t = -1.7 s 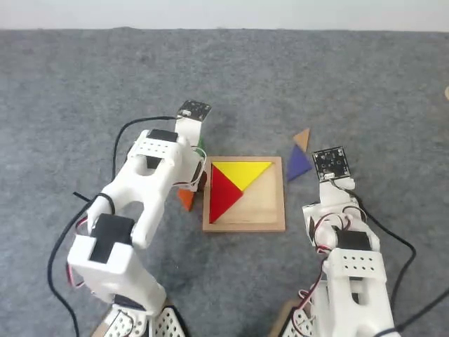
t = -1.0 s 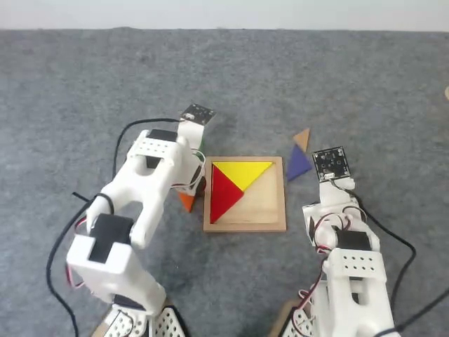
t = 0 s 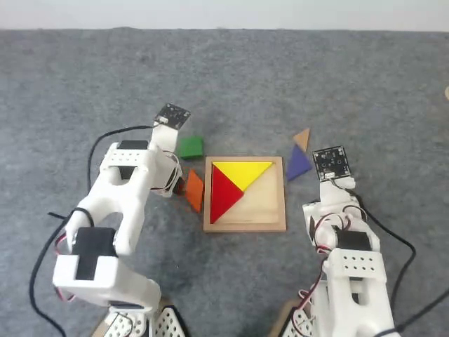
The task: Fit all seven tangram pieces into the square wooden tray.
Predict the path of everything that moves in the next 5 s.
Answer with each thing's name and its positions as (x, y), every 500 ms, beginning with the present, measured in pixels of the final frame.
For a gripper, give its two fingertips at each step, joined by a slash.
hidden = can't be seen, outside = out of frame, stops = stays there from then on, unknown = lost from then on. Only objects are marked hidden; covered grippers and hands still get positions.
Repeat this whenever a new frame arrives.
orange parallelogram: (194, 190) (195, 191) (196, 193) hidden hidden (205, 195) stops
square wooden tray: (245, 194) (245, 194) (245, 194) (246, 194) (254, 193) stops
large red triangle: (224, 194) (224, 194) (224, 194) (225, 194) (232, 193) stops
left gripper: (173, 188)/(180, 192) (183, 192)/(190, 197) (190, 197)/(198, 202) (191, 200)/(199, 205) (201, 200)/(209, 205) (205, 199)/(213, 205) (201, 194)/(209, 200) (202, 189)/(209, 195) (197, 187)/(205, 192) (181, 187)/(189, 192) (203, 178)/(210, 183)

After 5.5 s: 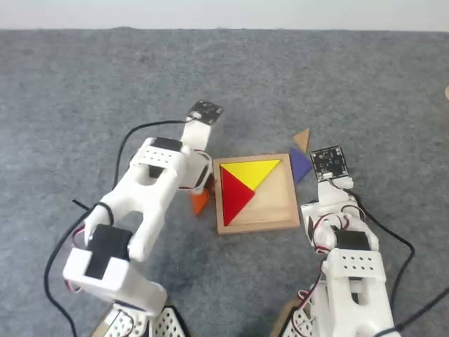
orange parallelogram: (199, 194) (183, 200) (184, 199) (188, 194) (192, 192) (193, 191) (194, 191) hidden hidden hidden (278, 183)
left gripper: (200, 185)/(208, 189) (185, 190)/(194, 194) (175, 202)/(194, 212) (178, 197)/(199, 209) (183, 193)/(200, 202) (185, 182)/(205, 186) (185, 187)/(206, 189) (211, 182)/(231, 185) (244, 174)/(264, 177) (261, 173)/(281, 175) (267, 176)/(288, 177)
right gripper: (319, 229)/(328, 227) (319, 229)/(328, 227) (319, 229)/(328, 227) (319, 229)/(328, 227) (319, 229)/(328, 227) (319, 229)/(328, 227) (319, 229)/(328, 227) (326, 228)/(336, 227) (336, 227)/(346, 227) (341, 227)/(351, 228) (343, 227)/(353, 229)

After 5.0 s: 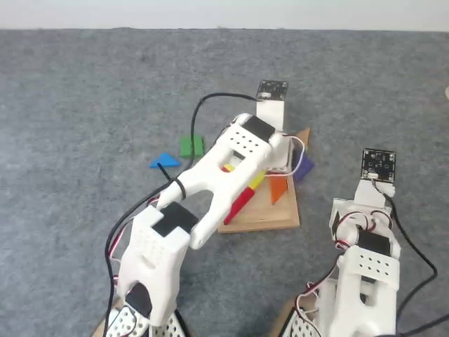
left gripper: (267, 176)/(288, 177) (218, 161)/(242, 162) (170, 146)/(195, 148) (169, 146)/(195, 148) (184, 145)/(211, 145) (181, 148)/(207, 143) (177, 146)/(200, 140) (172, 144)/(193, 137) (168, 143)/(187, 134) stops
right gripper: (343, 227)/(353, 229) (341, 227)/(351, 228) (339, 226)/(349, 227) (338, 225)/(348, 226) (338, 225)/(348, 225) (335, 217)/(345, 217) (320, 190)/(333, 189) (304, 163)/(320, 161) (294, 141)/(312, 138) (307, 138)/(322, 135) (307, 146)/(321, 143)

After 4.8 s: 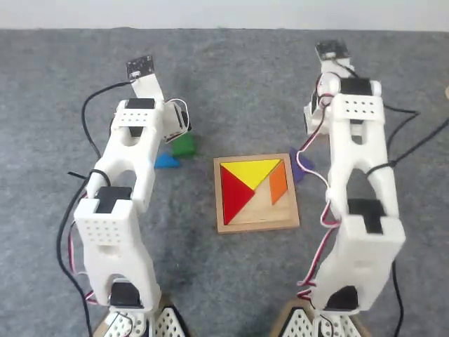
small tan triangle: hidden hidden hidden (250, 142) (242, 132) (242, 132) hidden hidden hidden hidden (257, 131)
right gripper: (314, 136)/(328, 133) (296, 160)/(309, 158) (277, 184)/(290, 182) (263, 203)/(276, 201) (267, 200)/(279, 199) (267, 167)/(282, 167) (238, 146)/(255, 147) (233, 138)/(252, 140) (241, 140)/(259, 142) (250, 140)/(266, 142) (256, 133)/(273, 133)

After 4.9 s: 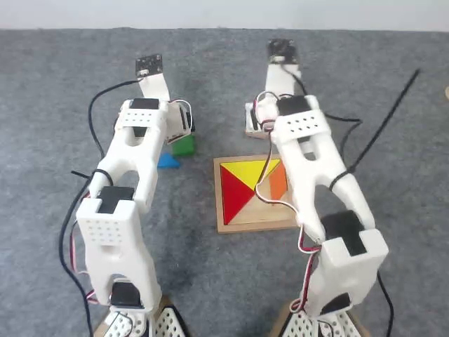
small tan triangle: (257, 131) hidden hidden hidden hidden hidden hidden hidden (262, 154) hidden hidden
right gripper: (257, 132)/(274, 133) (251, 137)/(269, 136) (248, 142)/(265, 140) (245, 146)/(262, 142) (244, 144)/(262, 141) (246, 139)/(263, 137) (249, 143)/(266, 140) (251, 152)/(268, 146) (254, 150)/(269, 142) (253, 152)/(269, 144) (250, 158)/(265, 148)

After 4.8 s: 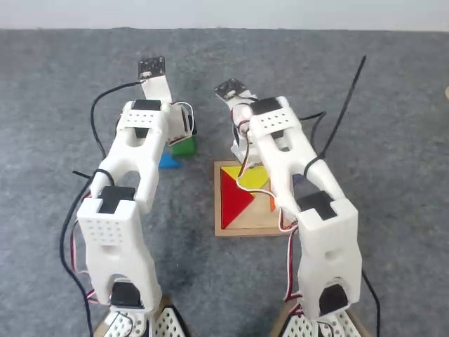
right gripper: (251, 158)/(267, 149) (247, 157)/(263, 148) (244, 156)/(260, 147) (244, 155)/(260, 146) (242, 151)/(259, 144) (239, 149)/(257, 143) (237, 147)/(256, 143) (240, 147)/(258, 144) (240, 143)/(258, 141) stops

